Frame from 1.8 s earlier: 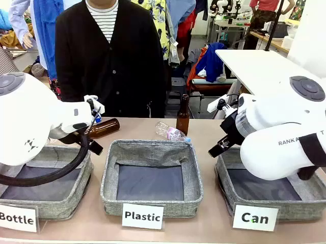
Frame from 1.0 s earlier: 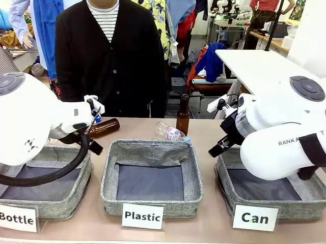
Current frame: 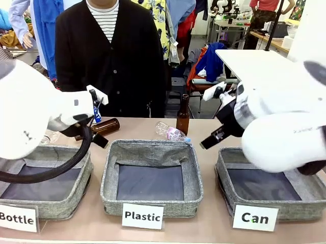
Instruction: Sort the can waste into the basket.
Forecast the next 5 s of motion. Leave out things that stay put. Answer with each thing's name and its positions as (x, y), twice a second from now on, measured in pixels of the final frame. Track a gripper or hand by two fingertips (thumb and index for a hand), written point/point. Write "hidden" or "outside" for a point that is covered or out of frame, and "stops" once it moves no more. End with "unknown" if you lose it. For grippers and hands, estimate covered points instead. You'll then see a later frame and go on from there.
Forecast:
large clear plastic bottle: (55, 125) (55, 125) (55, 125) (55, 124) (55, 121) (61, 111) (91, 104) (130, 143) (147, 164) (155, 188) (156, 189)
hand on the left: outside outside outside (65, 106)/(47, 111) (67, 110)/(45, 114) (74, 106)/(49, 114) (87, 93)/(79, 117) (139, 136)/(128, 154) (161, 156)/(149, 172) (142, 155)/(130, 167) (95, 112)/(90, 120)
robot's left gripper: (104, 147)/(86, 135) (69, 133)/(59, 130) outside outside outside stops
robot's right gripper: (217, 134)/(200, 146) (247, 116)/(233, 115) outside outside outside outside (321, 107)/(298, 109) (321, 106)/(299, 109) (307, 99)/(294, 107) (294, 102)/(287, 112) (278, 107)/(273, 117)

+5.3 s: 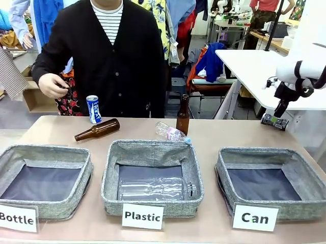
small plastic bottle with blue cap: (172, 133) (172, 133) (172, 133) (172, 133) (172, 133) (172, 133) (172, 133) (171, 130) (163, 121) (158, 146) (147, 169)
dented black can: (275, 121) (274, 122) (274, 124) (282, 116) (291, 108) (296, 132) (294, 165) (286, 178) (281, 190) stops
hand on the right: outside outside outside outside (144, 105)/(148, 108) (147, 116)/(151, 120) (152, 131)/(155, 135) (149, 127)/(153, 130) (135, 119)/(143, 121) (128, 147)/(138, 149) (128, 146)/(139, 150)
robot's right gripper: (274, 114)/(270, 122) (271, 123)/(269, 129) (270, 127)/(270, 128) (271, 123)/(270, 125) (282, 108)/(281, 110) (295, 149)/(300, 152) (285, 165)/(294, 171) (282, 159)/(295, 169) (276, 153)/(292, 166) (255, 122)/(265, 119) (246, 97)/(249, 83)

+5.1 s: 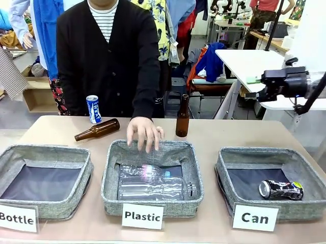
brown glass bottle: (99, 130) (99, 130) (99, 130) (99, 130) (99, 130) (99, 130) (99, 130) (99, 130) (98, 129) (76, 130) (39, 161)
hand on the left: outside outside outside outside outside outside (98, 95)/(99, 104) (107, 119)/(111, 132) (106, 119)/(108, 132) (91, 119)/(86, 134) (60, 154)/(42, 169)
robot's left gripper: outside outside outside outside outside (43, 101)/(35, 96) outside outside outside outside outside

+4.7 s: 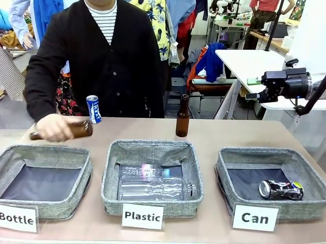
brown glass bottle: (63, 132) (23, 180) (25, 189) stops
hand on the left: (81, 120)/(72, 138) (45, 176)/(22, 191) (40, 166)/(21, 178) (60, 100)/(56, 108) outside outside outside outside outside outside outside
hand on the right: outside outside outside outside outside outside outside (158, 98)/(169, 96) (170, 113)/(186, 115) (176, 120)/(191, 119) (171, 119)/(185, 115)
robot's left gripper: outside outside outside outside outside (17, 92)/(2, 89) (55, 121)/(44, 116) (53, 119)/(42, 114) (70, 120)/(64, 113) (77, 114)/(72, 107) (82, 114)/(79, 106)

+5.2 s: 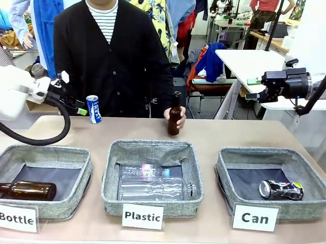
brown glass bottle: (175, 115) (143, 112) (94, 117) (54, 154) (53, 168) (51, 170) stops
hand on the right: (168, 118)/(181, 114) (132, 113)/(146, 112) (84, 120)/(92, 117) (47, 148)/(45, 158) (44, 161)/(47, 168) (71, 113)/(69, 119) (126, 85)/(128, 90) outside outside outside outside
robot's left gripper: (85, 114)/(83, 106) (80, 113)/(79, 104) outside outside outside outside (28, 100)/(27, 90) (66, 113)/(64, 104) (82, 119)/(79, 110) (89, 118)/(85, 109) (96, 114)/(91, 105)

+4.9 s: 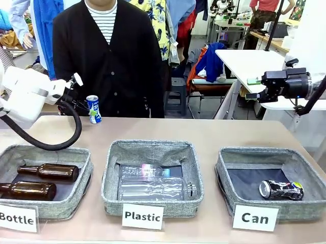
blue and white can: (94, 109) (94, 109) (94, 109) (74, 115) (51, 119) (25, 123) (59, 113) (160, 106) (236, 139) (258, 148) (266, 148)
robot's left gripper: (95, 115)/(90, 106) (98, 111)/(97, 109) (98, 110)/(98, 110) (92, 112)/(92, 109) (29, 127)/(36, 123) (21, 132)/(30, 127) (57, 122)/(64, 117) (159, 113)/(161, 107) (251, 145)/(248, 139) (274, 156)/(269, 150) (274, 156)/(268, 149)
robot's right gripper: (242, 98)/(244, 84) (242, 98)/(244, 84) (242, 98)/(244, 84) (242, 98)/(244, 84) (243, 98)/(244, 83) (243, 98)/(244, 84) (256, 103)/(254, 90) (322, 118)/(315, 109) outside outside outside

